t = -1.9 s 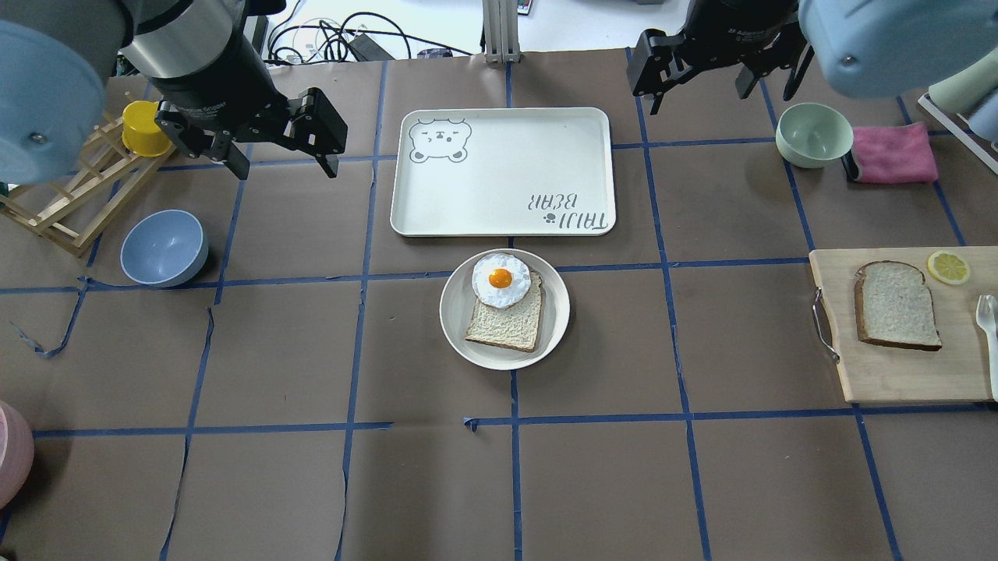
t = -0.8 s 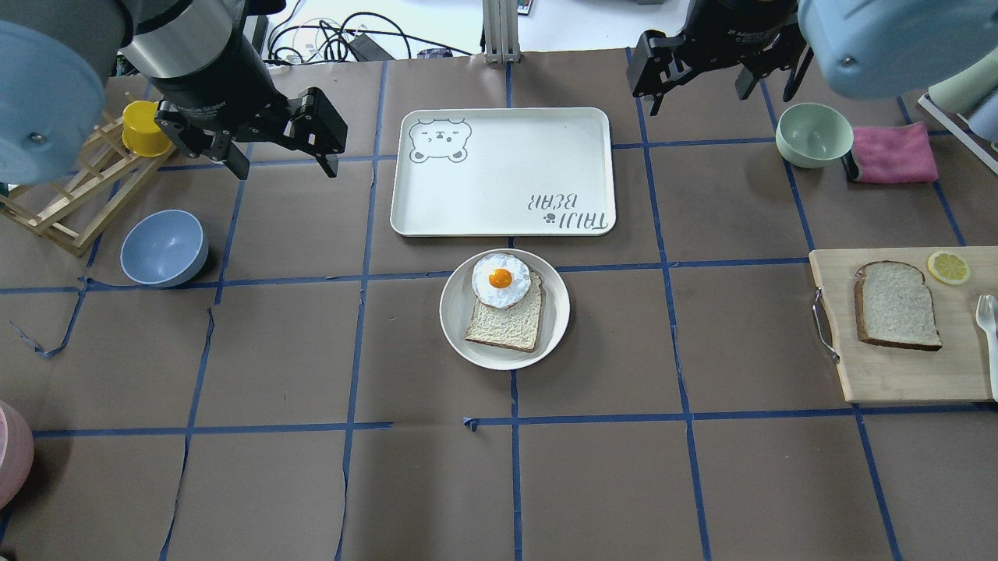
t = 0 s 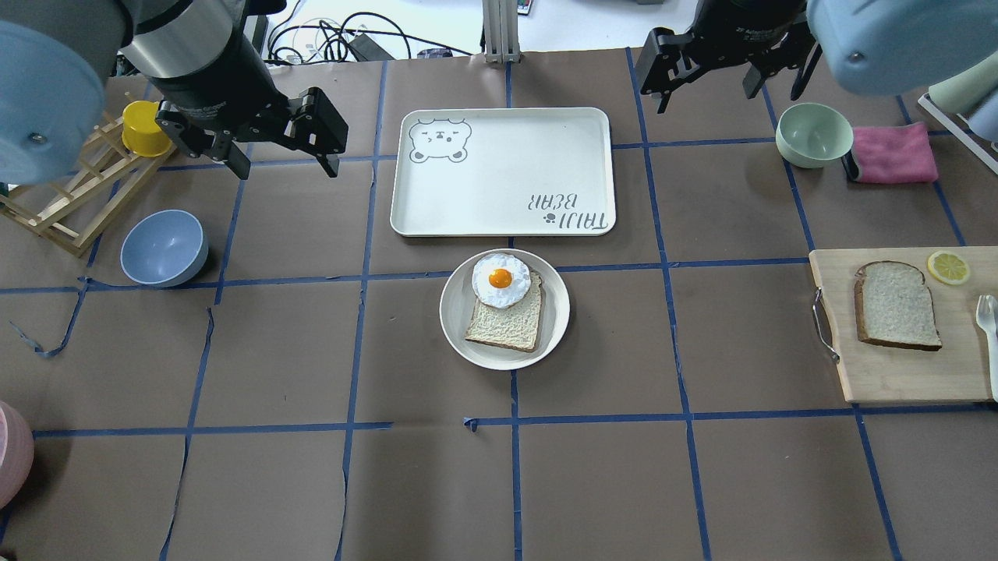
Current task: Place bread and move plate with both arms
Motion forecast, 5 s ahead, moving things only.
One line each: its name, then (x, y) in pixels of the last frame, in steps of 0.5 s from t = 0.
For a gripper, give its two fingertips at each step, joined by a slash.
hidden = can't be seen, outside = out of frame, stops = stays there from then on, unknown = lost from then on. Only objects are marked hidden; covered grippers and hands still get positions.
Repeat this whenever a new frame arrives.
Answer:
robot's right gripper: (662, 105)/(745, 92) (683, 104)/(765, 92) (684, 107)/(766, 95) (684, 109)/(766, 98) (749, 135)/(829, 130) (836, 211)/(909, 211) (836, 261)/(902, 260) (842, 280)/(907, 279) (842, 306)/(905, 308) (849, 310)/(902, 312) (860, 311)/(899, 312)

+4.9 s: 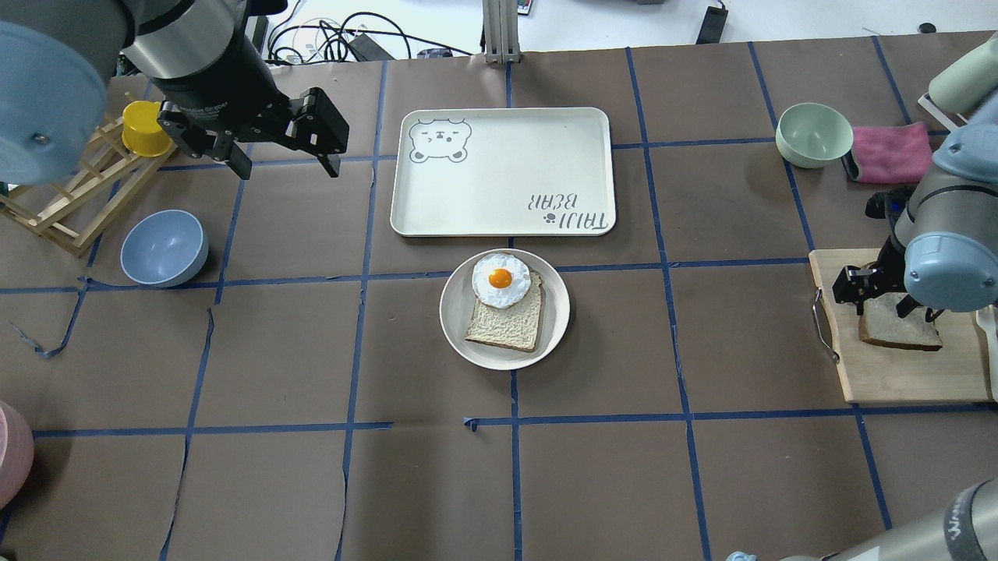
dark-crusted bread slice: (900, 307) (907, 309) (913, 309) (890, 268) (771, 234) (604, 262) (534, 297) (529, 311) stops
robot's right gripper: (857, 311)/(899, 313) (881, 310)/(891, 310) (893, 297)/(902, 297) (891, 253)/(901, 253) (771, 208)/(781, 209) (596, 247)/(604, 249) (525, 285)/(532, 288) stops

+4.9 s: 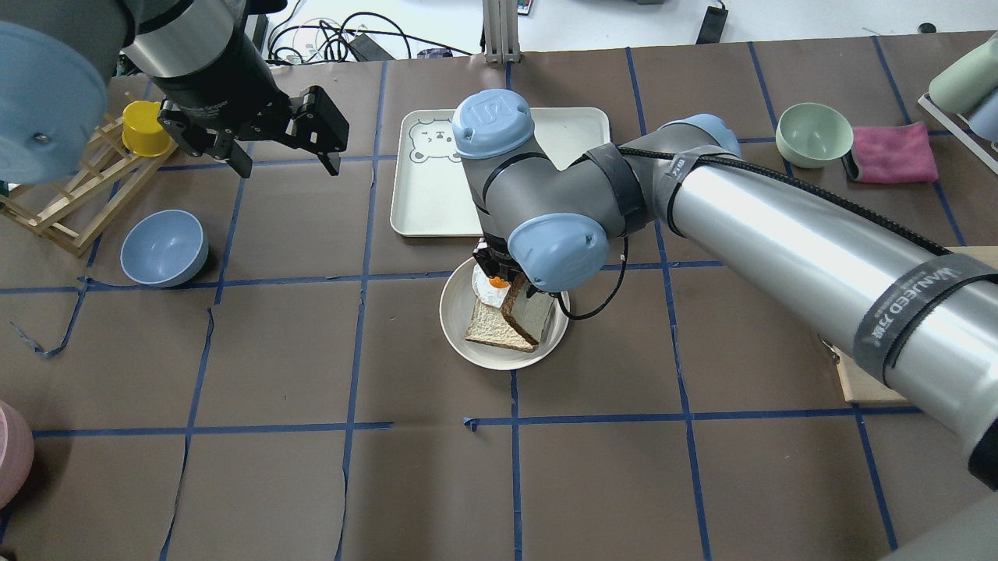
dark-crusted bread slice: (529, 307) (525, 306) (521, 305) (517, 301) (515, 298) (515, 298) (515, 298) (515, 298) (512, 298) (508, 292) (502, 237)
round white plate: (504, 309) (504, 309) (504, 309) (504, 309) (504, 309) (504, 309) (504, 309) (504, 309) (501, 308) (498, 301) (490, 243)
pale bread slice: (507, 312) (507, 312) (507, 312) (507, 312) (507, 312) (507, 312) (507, 312) (507, 312) (504, 312) (500, 306) (492, 249)
fried egg: (501, 279) (501, 279) (501, 279) (501, 279) (501, 279) (501, 279) (501, 279) (501, 279) (498, 277) (495, 270) (485, 214)
robot's left gripper: (253, 171)/(334, 169) (253, 171)/(333, 168) (253, 172)/(333, 169) (250, 171)/(331, 169) (252, 180)/(333, 177) (287, 229)/(359, 219) (364, 298)/(420, 278) (410, 325)/(456, 308) (430, 330)/(450, 323) (438, 317)/(440, 316) (428, 258)/(430, 257)
robot's right gripper: (525, 293)/(532, 295) (515, 291)/(533, 298) (500, 285)/(529, 295) (485, 250)/(529, 267) (505, 203)/(566, 217) (581, 167)/(651, 168) (637, 143)/(713, 137) (677, 122)/(757, 114) stops

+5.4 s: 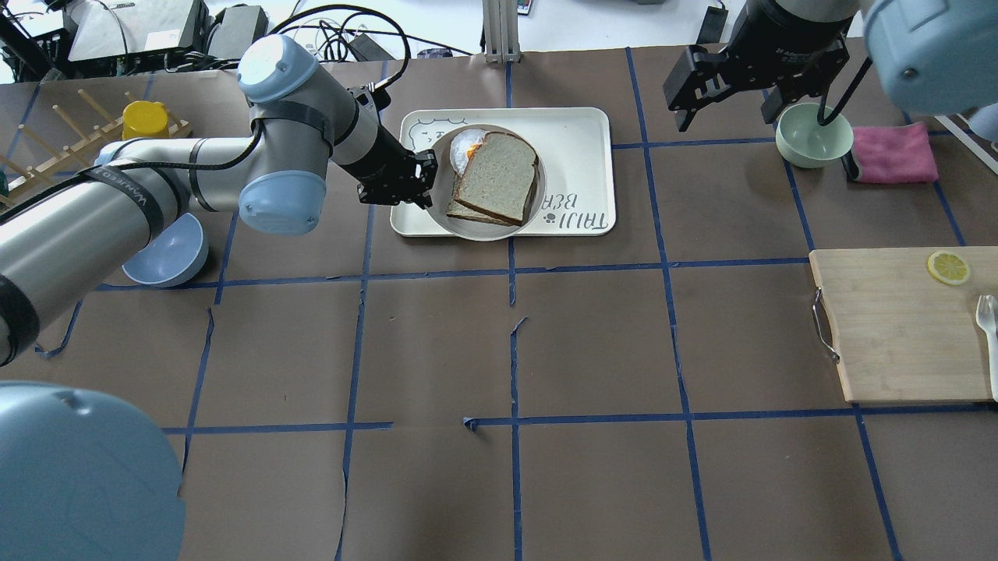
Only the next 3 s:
dark-crusted bread slice: (496, 176) (500, 151) stops
round white plate: (483, 182) (488, 154) (491, 164) stops
pale bread slice: (487, 189) (491, 163) stops
fried egg: (477, 154) (480, 130) (482, 142) stops
robot's left gripper: (426, 202)/(428, 201) (434, 173)/(436, 172) (438, 186)/(440, 184) (417, 193)/(446, 176) (378, 189)/(432, 161) (318, 209)/(390, 182) (256, 225)/(337, 220)

